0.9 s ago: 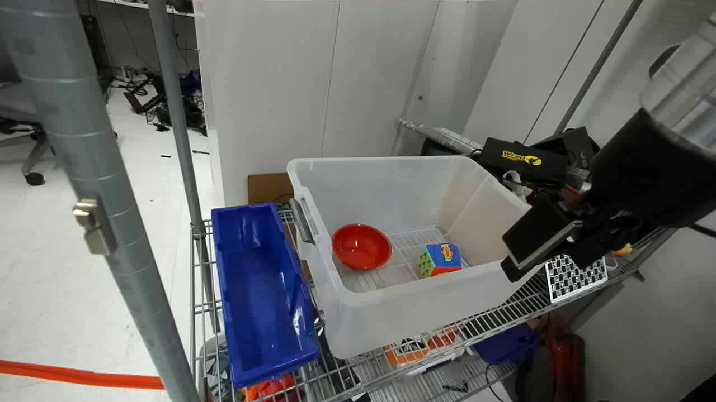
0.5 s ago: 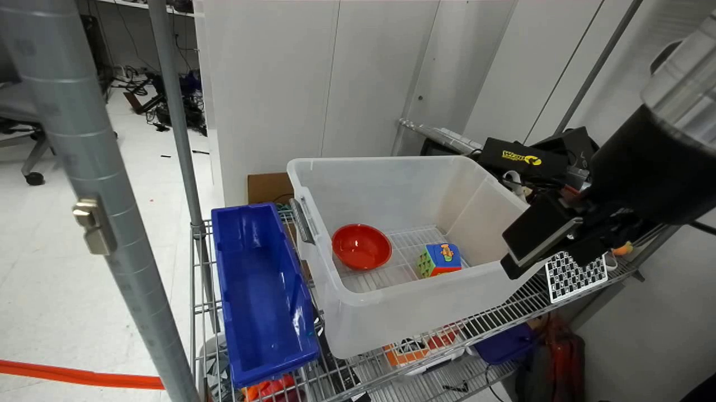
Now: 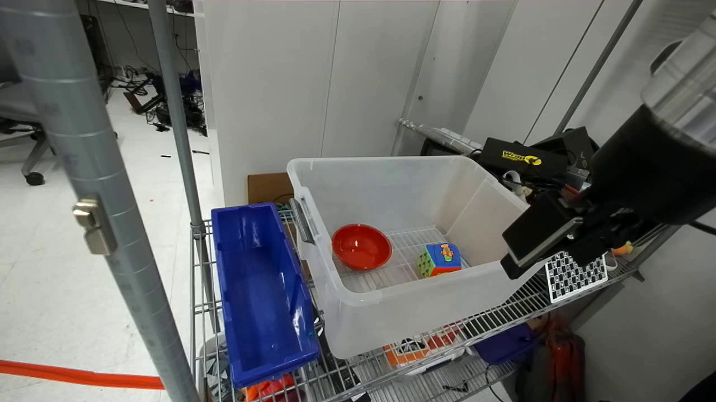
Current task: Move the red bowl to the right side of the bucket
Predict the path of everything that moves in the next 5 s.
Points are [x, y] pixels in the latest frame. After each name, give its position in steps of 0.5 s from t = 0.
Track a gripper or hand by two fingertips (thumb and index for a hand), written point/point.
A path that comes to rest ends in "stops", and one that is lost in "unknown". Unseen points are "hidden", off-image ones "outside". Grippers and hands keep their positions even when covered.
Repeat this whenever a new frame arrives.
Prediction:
red bowl: [361, 247] [361, 247] [361, 247] [361, 247] [361, 247] [361, 247] [362, 248] [364, 251] hidden hidden [392, 232]
human hand: outside outside outside [670, 193]/[694, 183] [656, 267]/[663, 237] [677, 313]/[683, 277] [695, 347]/[693, 310] [675, 352]/[678, 324] outside outside outside
gripper: [574, 256]/[511, 267] [574, 256]/[511, 267] [543, 214]/[481, 217] [469, 149]/[420, 138] [423, 175]/[386, 162] [394, 214]/[361, 204] [378, 243]/[345, 237] [371, 275]/[339, 277] [374, 268]/[348, 276] [375, 256]/[367, 260] [368, 246]/[367, 247]

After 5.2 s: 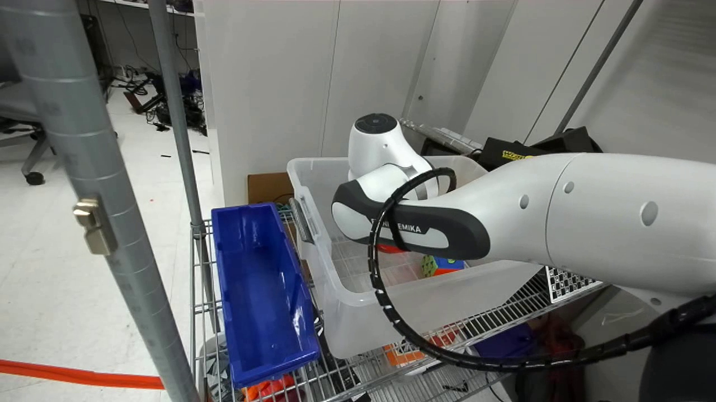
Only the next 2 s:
red bowl: [392, 232] [436, 230] [445, 232] stops
gripper: [367, 237]/[366, 238] [412, 232]/[411, 232] [431, 233]/[429, 233] [420, 237]/[419, 237] [415, 237]/[406, 237]

